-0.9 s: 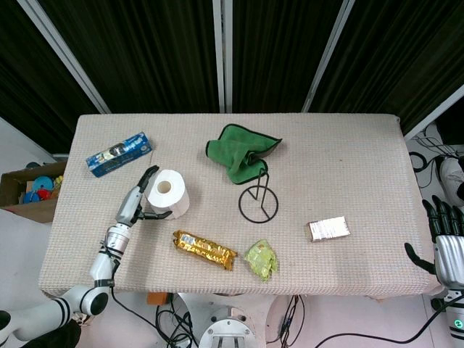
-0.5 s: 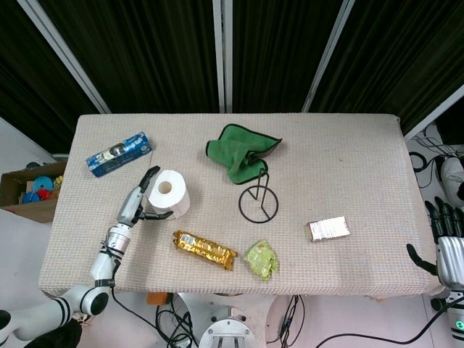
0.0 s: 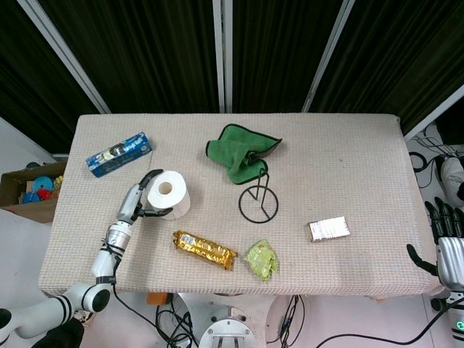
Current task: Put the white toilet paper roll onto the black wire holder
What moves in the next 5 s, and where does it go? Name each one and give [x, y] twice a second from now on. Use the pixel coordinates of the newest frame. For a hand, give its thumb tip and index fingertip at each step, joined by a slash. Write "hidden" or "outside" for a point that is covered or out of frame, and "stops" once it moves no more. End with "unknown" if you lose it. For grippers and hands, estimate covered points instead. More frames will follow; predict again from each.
white toilet paper roll: [169, 195] [169, 191] [165, 153] [185, 141] [229, 156] [249, 162] [255, 166] [257, 174] [258, 182] [257, 180] [260, 190]
left robot hand: [173, 210]/[163, 170] [172, 204]/[164, 168] [163, 169]/[152, 126] [181, 157]/[171, 109] [227, 171]/[223, 123] [250, 179]/[247, 130] [257, 185]/[255, 136] [259, 195]/[260, 147] [260, 202]/[262, 152] [258, 201]/[256, 142] [255, 199]/[252, 139]
right robot hand: [408, 245]/[426, 202] [410, 246]/[428, 202] [411, 245]/[430, 202] [412, 245]/[432, 202] [414, 245]/[435, 202] stops

